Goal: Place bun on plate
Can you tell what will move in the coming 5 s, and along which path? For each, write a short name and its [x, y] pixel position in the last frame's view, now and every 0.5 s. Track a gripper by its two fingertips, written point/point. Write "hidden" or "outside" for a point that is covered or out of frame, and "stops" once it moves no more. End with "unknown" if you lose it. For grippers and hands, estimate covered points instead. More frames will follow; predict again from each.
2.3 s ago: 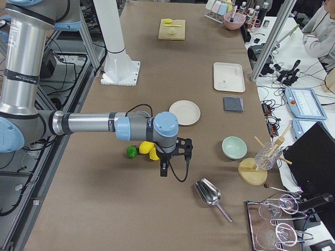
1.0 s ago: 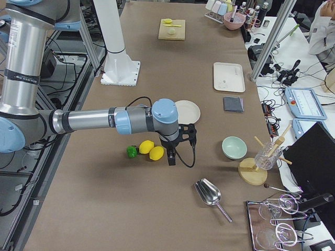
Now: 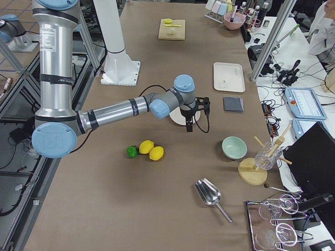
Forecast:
round cream plate: [184, 112] [184, 112] [184, 112] [185, 111] [187, 104] [190, 88] [184, 79] [177, 70] stops
robot's left gripper: outside outside outside outside outside outside outside outside outside [195, 3]/[193, 7] [183, 19]/[182, 23]
robot's right gripper: [190, 118]/[191, 132] [189, 116]/[188, 129] [185, 119]/[184, 129] [183, 121]/[183, 127] [185, 116]/[185, 116] [186, 100]/[186, 100] [180, 82]/[180, 83] [172, 76]/[171, 77] [178, 73]/[175, 80] [192, 76]/[189, 87] [192, 98]/[192, 111]

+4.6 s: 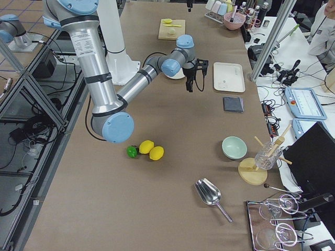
small pale bun: [172, 32] [172, 32] [172, 32] [172, 32] [173, 34] [175, 39] [178, 43] [178, 57] [178, 65] [178, 68] [178, 68]
robot's left gripper: [192, 8]/[190, 12] [180, 21]/[179, 26] [174, 27]/[173, 32] [173, 30]/[173, 34] [173, 32]/[172, 34] [173, 34]/[173, 35] [179, 46]/[179, 46] [179, 63]/[179, 63] [178, 66]/[178, 67] [179, 61]/[179, 63] [187, 39]/[187, 42]
robot's right gripper: [193, 81]/[191, 92] [190, 105]/[190, 119] [184, 118]/[186, 133] [184, 118]/[185, 134] [184, 119]/[185, 134] [183, 119]/[185, 135] [182, 121]/[183, 137] [181, 122]/[182, 138] [181, 123]/[182, 139] [179, 125]/[180, 141] [172, 137]/[173, 154]

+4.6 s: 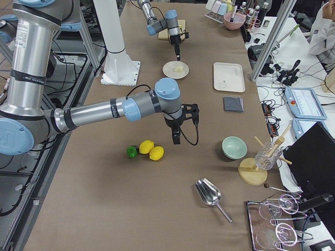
robot's left gripper: [180, 58]/[180, 60] [191, 30]/[191, 34] outside/[197, 3] outside outside outside outside outside outside/[185, 0] outside outside
robot's right gripper: [177, 127]/[178, 143] [170, 142]/[170, 159] [165, 152]/[163, 170] [164, 155]/[161, 173] [163, 156]/[161, 174] [164, 156]/[161, 174] [163, 156]/[161, 174] [163, 157]/[160, 175] [161, 158]/[160, 176] [160, 163]/[163, 181] [158, 165]/[162, 182]

